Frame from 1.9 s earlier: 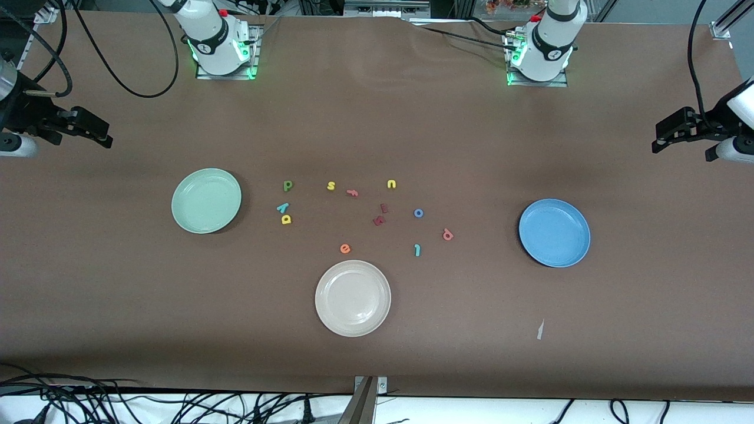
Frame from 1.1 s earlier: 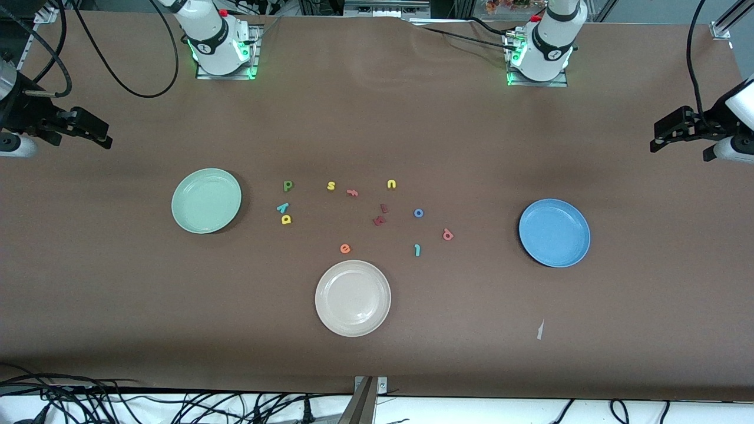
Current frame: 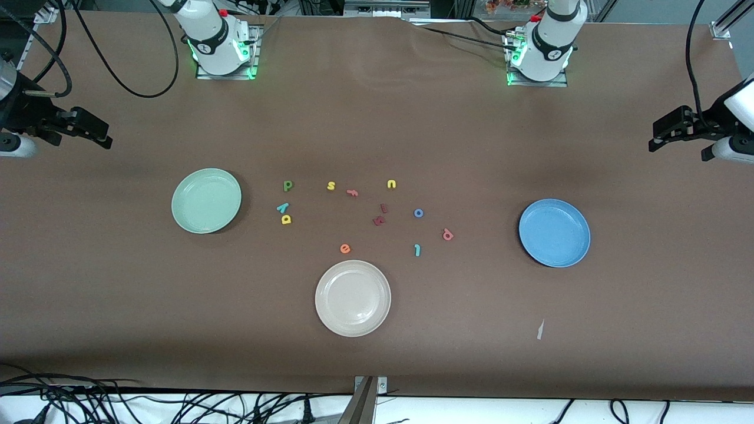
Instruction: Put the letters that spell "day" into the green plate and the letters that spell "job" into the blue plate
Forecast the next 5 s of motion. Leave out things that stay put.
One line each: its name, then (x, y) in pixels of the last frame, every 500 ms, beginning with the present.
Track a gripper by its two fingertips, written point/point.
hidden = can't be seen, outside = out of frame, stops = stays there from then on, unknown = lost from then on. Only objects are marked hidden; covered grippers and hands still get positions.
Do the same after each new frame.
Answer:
robot's left gripper: (650, 148)/(699, 157) (650, 148)/(698, 157) (650, 148)/(698, 157) (650, 148)/(698, 157) (650, 148)/(698, 157) (650, 148)/(698, 157) (650, 148)/(698, 157) (649, 147)/(697, 156) (648, 146)/(696, 155) (620, 174)/(661, 183) (552, 204)/(589, 212)
robot's right gripper: (62, 142)/(108, 145) (62, 143)/(108, 145) (62, 143)/(108, 146) (62, 143)/(108, 146) (62, 143)/(108, 146) (62, 143)/(108, 146) (61, 143)/(108, 146) (61, 143)/(108, 146) (74, 147)/(119, 149) (143, 169)/(185, 165) (188, 191)/(226, 185)

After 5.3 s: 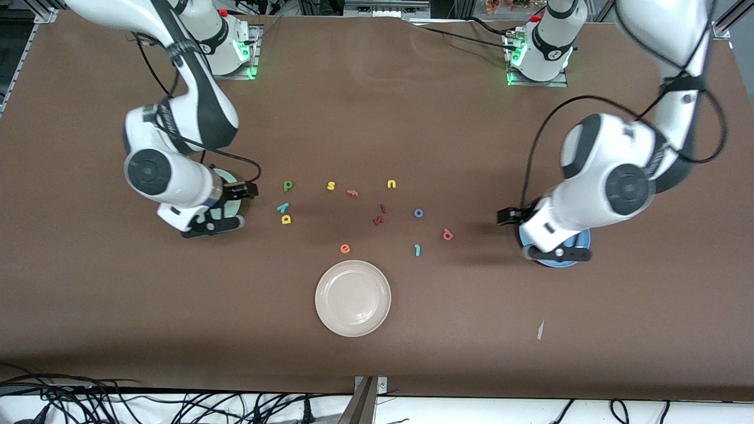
robot's left gripper: (505, 221)/(541, 223) (448, 238)/(478, 229) (427, 243)/(452, 227) (431, 244)/(453, 227) (434, 242)/(451, 229) (437, 240)/(447, 232) (440, 238)/(447, 233) (473, 235)/(482, 232) (539, 232)/(549, 234) (542, 229)/(555, 234) (525, 229)/(559, 236)
robot's right gripper: (215, 202)/(249, 196) (256, 215)/(286, 206) (267, 222)/(289, 215) (274, 223)/(292, 217) (279, 222)/(289, 220) (281, 222)/(289, 219) (235, 208)/(245, 207) (210, 196)/(219, 196) (202, 195)/(228, 194) (237, 190)/(267, 199) (257, 198)/(280, 213)

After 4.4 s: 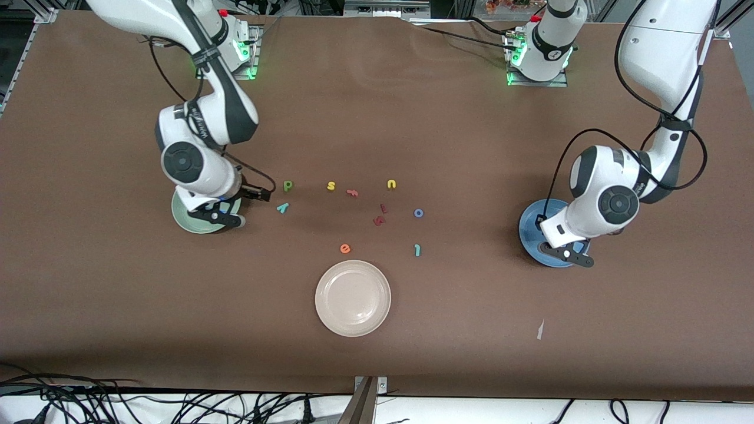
teal letter y: (283, 208) hidden hidden hidden (279, 208) (249, 206) hidden hidden hidden (217, 204) (217, 204)
teal letter j: (417, 250) (417, 250) (417, 250) (417, 250) hidden hidden hidden hidden hidden hidden (540, 231)
robot's left gripper: (544, 232)/(554, 235) (532, 228)/(565, 236) (470, 235)/(504, 237) (428, 238)/(461, 237) (405, 243)/(436, 240) (407, 247)/(429, 245) (412, 247)/(421, 245) (418, 249)/(423, 248) (468, 245)/(474, 245) (524, 231)/(529, 232) (543, 225)/(551, 226)
robot's right gripper: (231, 191)/(262, 198) (253, 196)/(277, 212) (278, 197)/(295, 208) (276, 203)/(291, 213) (281, 206)/(285, 209) (252, 200)/(257, 203) (210, 197)/(214, 199) (209, 195)/(217, 198) (226, 184)/(252, 199) (258, 176)/(281, 195) (275, 175)/(293, 194)

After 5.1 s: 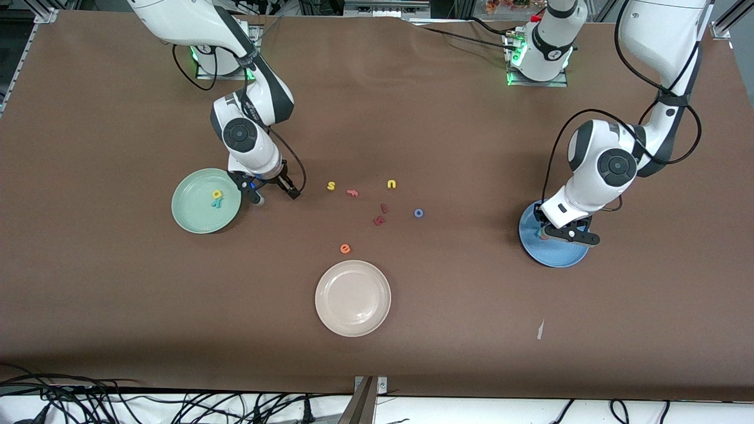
blue letter o: (418, 213) hidden hidden hidden hidden hidden hidden hidden hidden hidden (554, 240)
robot's left gripper: (542, 225)/(552, 227) (499, 222)/(532, 224) (426, 218)/(457, 215) (409, 215)/(438, 210) (407, 214)/(429, 210) (406, 214)/(423, 211) (410, 214)/(419, 212) (440, 219)/(449, 218) (510, 230)/(520, 231) (544, 236)/(554, 239) (558, 228)/(584, 233)
robot's right gripper: (276, 174)/(294, 194) (286, 180)/(295, 191) (287, 183)/(292, 188) (230, 188)/(236, 193) (186, 191)/(197, 197) (161, 190)/(194, 203) (121, 207)/(161, 210) (77, 194)/(121, 197) (54, 171)/(99, 175) (58, 158)/(106, 159) (54, 147)/(98, 149)

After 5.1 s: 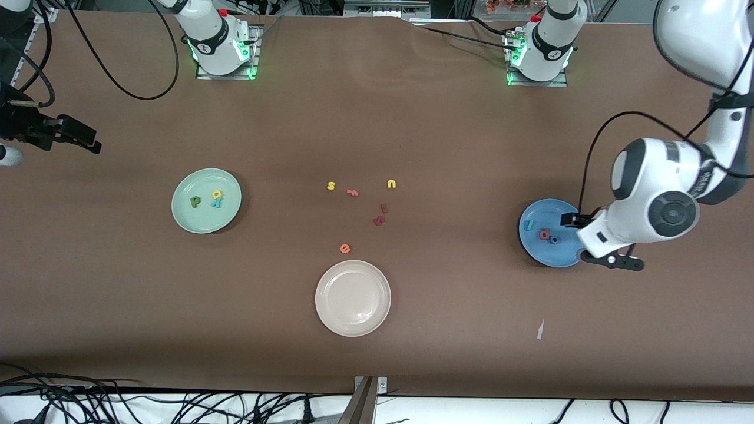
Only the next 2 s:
robot's left gripper: (567, 224)/(601, 230) (592, 202)/(634, 204) (632, 186)/(676, 184) (640, 152)/(688, 152) (649, 144)/(698, 147)

